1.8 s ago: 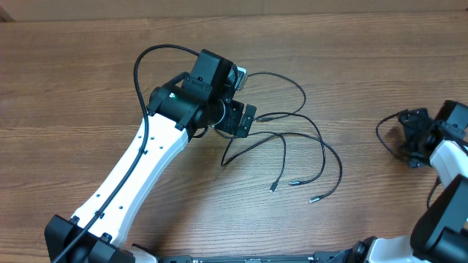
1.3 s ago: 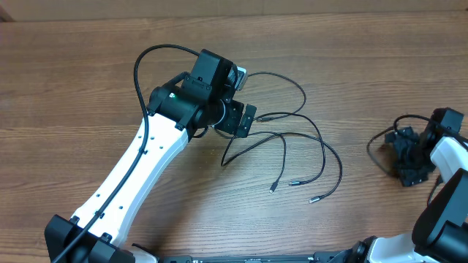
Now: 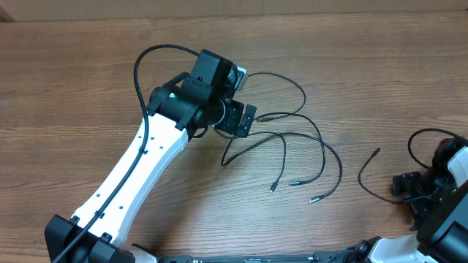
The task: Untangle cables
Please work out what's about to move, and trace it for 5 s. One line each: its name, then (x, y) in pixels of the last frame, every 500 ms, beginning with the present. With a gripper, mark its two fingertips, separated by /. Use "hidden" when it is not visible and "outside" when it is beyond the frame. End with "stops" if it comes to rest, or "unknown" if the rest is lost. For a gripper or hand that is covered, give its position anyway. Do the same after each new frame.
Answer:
robot's left gripper: (217, 109)/(252, 121) (217, 109)/(252, 121) (217, 109)/(252, 121) (217, 109)/(252, 121) (217, 109)/(252, 121) (217, 109)/(252, 121) (214, 108)/(249, 120) (160, 101)/(197, 103) (130, 102)/(167, 97) stops
robot's right gripper: (398, 198)/(415, 231) (402, 210)/(417, 242) (401, 193)/(419, 226) (406, 162)/(424, 198) (394, 136)/(420, 158) (347, 131)/(375, 137) (315, 137)/(343, 140) (287, 141)/(316, 144) (243, 146)/(272, 148) (220, 148)/(240, 149) (228, 145)/(241, 147)

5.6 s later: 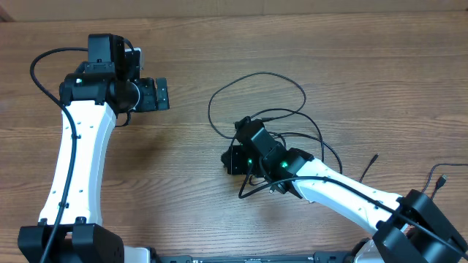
black cable with silver plugs: (289, 151) (287, 150) (284, 149) (265, 141) (266, 121) (297, 105) (331, 105) (361, 110) (391, 115) (407, 125) (424, 148)
robot's right gripper: (226, 158)/(227, 158) (230, 166)/(230, 166) (227, 169)/(227, 169) (205, 129)/(205, 129) (217, 73)/(217, 73) (287, 52)/(287, 52) (339, 46)/(339, 46) (412, 68)/(412, 68) (430, 84)/(430, 84) outside outside

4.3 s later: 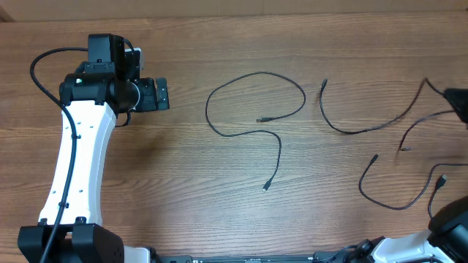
black cable with silver plugs: (399, 113) (420, 142) (425, 147) stops
robot's left gripper: (130, 102)/(167, 97) (130, 102)/(167, 97) (130, 102)/(167, 97) (130, 102)/(167, 97) (130, 102)/(167, 97) (130, 102)/(167, 97) (130, 102)/(167, 97) (117, 81)/(156, 78) (125, 90)/(163, 93) (113, 91)/(148, 99) (113, 91)/(148, 99)
robot's right gripper: (449, 94)/(449, 94) outside outside outside (405, 77)/(419, 101) (314, 84)/(342, 93) (243, 118)/(274, 110) (204, 143)/(235, 131) (205, 138)/(237, 126) (207, 140)/(238, 129) (201, 128)/(228, 118)

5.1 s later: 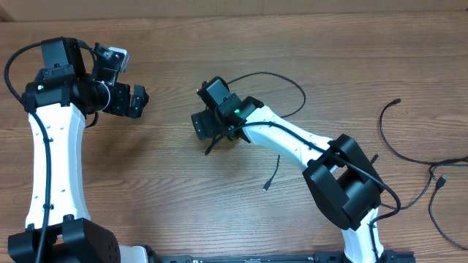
thin black cable: (256, 118) (256, 118) (256, 118) (256, 118) (256, 118) (256, 118) (258, 118) (251, 104) (235, 75) (260, 77) (311, 72)
robot's right gripper: (198, 122)/(225, 112) (199, 121)/(223, 112) (200, 122)/(220, 115) (202, 123)/(219, 115) (209, 121)/(218, 117) (211, 120)/(211, 120) (216, 120)/(216, 120) (210, 88)/(210, 88) (216, 46)/(216, 46) (274, 17)/(274, 17) (366, 18)/(366, 18)

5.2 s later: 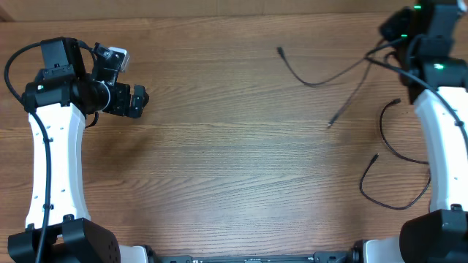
thin black cable: (341, 76) (388, 83) (404, 89) (408, 91) stops
robot's right gripper: (407, 22)/(407, 22) (462, 49)/(462, 49) outside outside outside outside (368, 47)/(413, 53) (365, 52)/(412, 57) stops

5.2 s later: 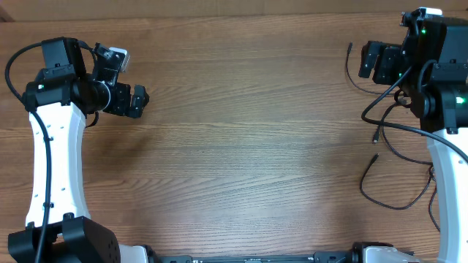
robot's left gripper: (114, 91)/(149, 99) (135, 81)/(171, 97) (147, 70)/(186, 96) (148, 106)/(190, 130) (149, 137)/(190, 156) (161, 149)/(195, 171) (150, 149)/(188, 164) (142, 150)/(181, 160) stops

